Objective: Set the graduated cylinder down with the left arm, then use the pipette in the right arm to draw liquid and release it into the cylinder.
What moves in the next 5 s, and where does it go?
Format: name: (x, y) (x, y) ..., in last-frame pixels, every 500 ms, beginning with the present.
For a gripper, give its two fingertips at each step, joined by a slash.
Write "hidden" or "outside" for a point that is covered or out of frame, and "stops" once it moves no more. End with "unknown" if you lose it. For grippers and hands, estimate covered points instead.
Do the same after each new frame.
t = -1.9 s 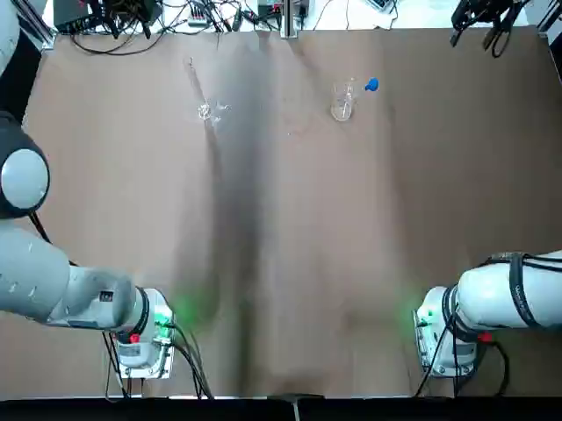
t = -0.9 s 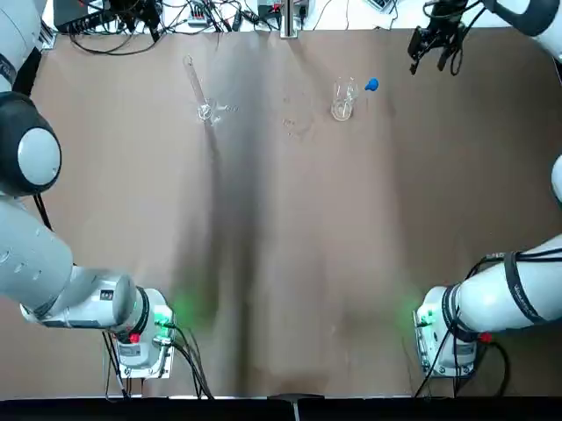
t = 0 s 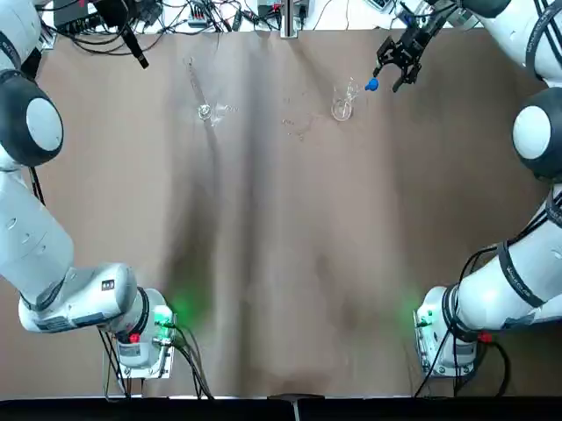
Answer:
clear graduated cylinder: (198, 89) (198, 89) (198, 89) (198, 89) (198, 89) (198, 89) (198, 88) (200, 84) (232, 84) (259, 86) (274, 91)
left gripper: (146, 68)/(140, 58) (151, 89)/(154, 75) (165, 98)/(170, 80) (181, 107)/(185, 84) (194, 111)/(197, 86) (200, 103)/(201, 84) (203, 97)/(204, 87) (206, 93)/(207, 83) (238, 91)/(239, 82) (265, 94)/(266, 84) (278, 102)/(278, 89)
right gripper: (374, 76)/(394, 91) (369, 77)/(385, 91) (369, 79)/(382, 91) (370, 81)/(380, 91) stops

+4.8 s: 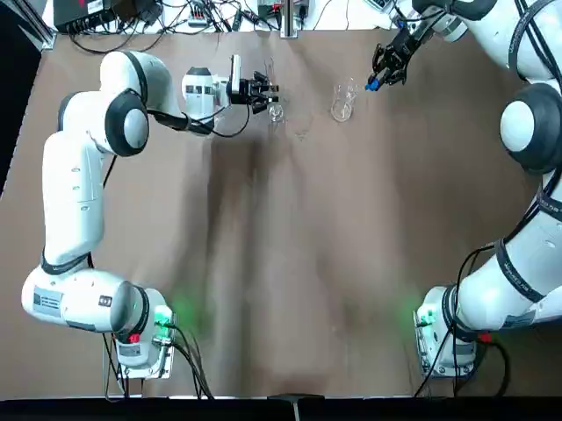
glass pipette with blue bulb: (358, 96) (358, 95) (358, 95) (358, 94) (359, 91) (361, 87) (364, 83) (367, 79) (371, 74) (374, 71) (376, 69)
left gripper: (278, 98)/(278, 89) (278, 107)/(277, 89) (262, 103)/(263, 79) (224, 85)/(227, 62) (194, 60)/(192, 43) (167, 35)/(159, 23) (157, 32)/(143, 22) (150, 36)/(130, 25) (145, 37)/(120, 30) (143, 36)/(116, 34) (143, 34)/(116, 36)
right gripper: (370, 81)/(377, 89) (370, 81)/(376, 89) (369, 80)/(376, 89) (369, 78)/(376, 87) (371, 75)/(378, 83) (373, 70)/(380, 77) (376, 66)/(383, 73) (380, 61)/(387, 68) (384, 57)/(391, 64) (387, 53)/(394, 61) (390, 51)/(397, 59)

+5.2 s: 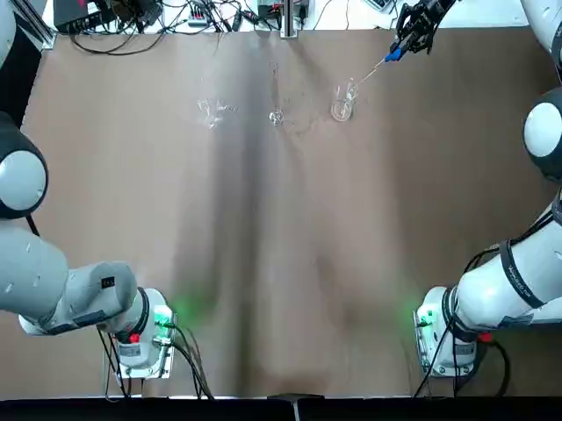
glass pipette with blue bulb: (377, 68) (371, 64) (366, 60) (361, 56) (356, 52) (351, 49) (345, 46) (337, 43) (329, 41) (318, 39) (307, 38)
left gripper: (143, 33)/(116, 37) (140, 38)/(110, 39) (138, 42)/(105, 41) (135, 46)/(100, 43) (140, 44)/(104, 40) (144, 41)/(109, 37) (147, 40)/(113, 35) (148, 42)/(114, 38) stops
right gripper: (391, 50)/(398, 59) (386, 45)/(393, 54) (381, 40)/(388, 49) (376, 36)/(383, 44) (372, 32)/(379, 41) (368, 28)/(375, 37) (363, 24)/(370, 34) (355, 22)/(362, 32) (345, 21)/(353, 31) (335, 19)/(342, 30) (323, 18)/(330, 29)

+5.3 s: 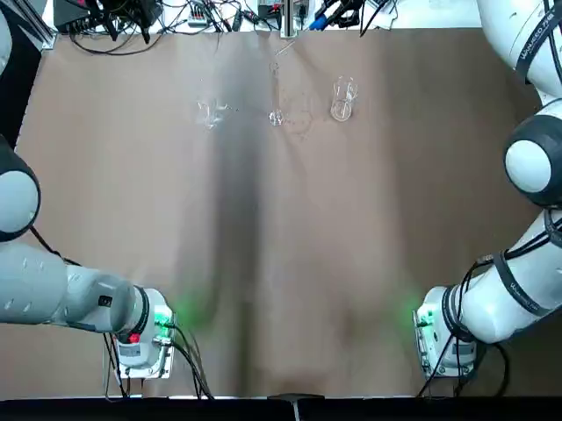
glass pipette with blue bulb: (300, 37) (300, 44) (298, 50) (298, 55) (298, 55) (299, 54) (301, 54) (304, 54) (304, 53) (301, 51) (298, 51)
right gripper: (315, 18)/(322, 28) (314, 24)/(321, 34) (313, 29)/(320, 40) (312, 35)/(319, 44) (312, 36)/(318, 45) (312, 37)/(318, 45) (311, 37)/(318, 44) (311, 36)/(317, 43) (309, 34)/(315, 41) (304, 31)/(310, 38) (302, 31)/(308, 38)

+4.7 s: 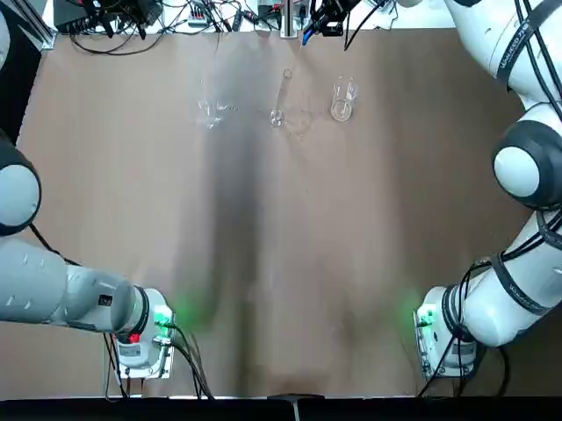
glass pipette with blue bulb: (300, 51) (297, 51) (292, 49) (290, 45) (289, 40) (289, 37) (291, 32) (309, 26) (337, 22) (359, 30) (369, 42)
right gripper: (304, 31)/(309, 38) (300, 31)/(306, 38) (297, 30)/(303, 37) (295, 25)/(301, 32) (294, 20)/(300, 26) (293, 17)/(299, 23) (294, 11)/(300, 17) (313, 6)/(319, 11) (340, 3)/(347, 9) (362, 14)/(368, 20) (371, 30)/(378, 36)

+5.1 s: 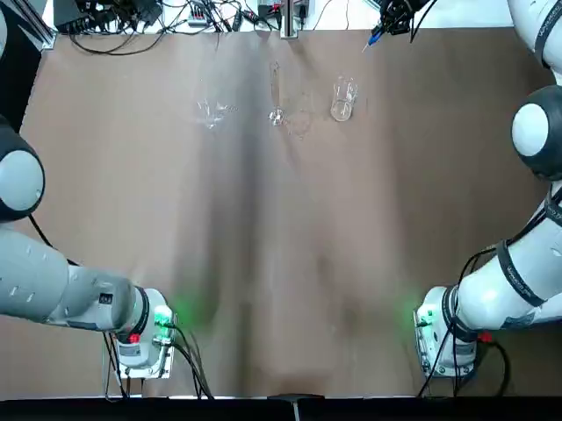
glass pipette with blue bulb: (371, 44) (369, 61) (362, 80) (352, 90) (354, 93) stops
right gripper: (372, 32)/(378, 38) (375, 45)/(381, 51) (368, 62)/(374, 68) (358, 71)/(364, 77) (358, 69)/(372, 79) (383, 55)/(402, 67) (414, 43)/(438, 45) (440, 36)/(470, 31) (445, 40)/(476, 36) (448, 39)/(479, 34) (451, 37)/(483, 32)

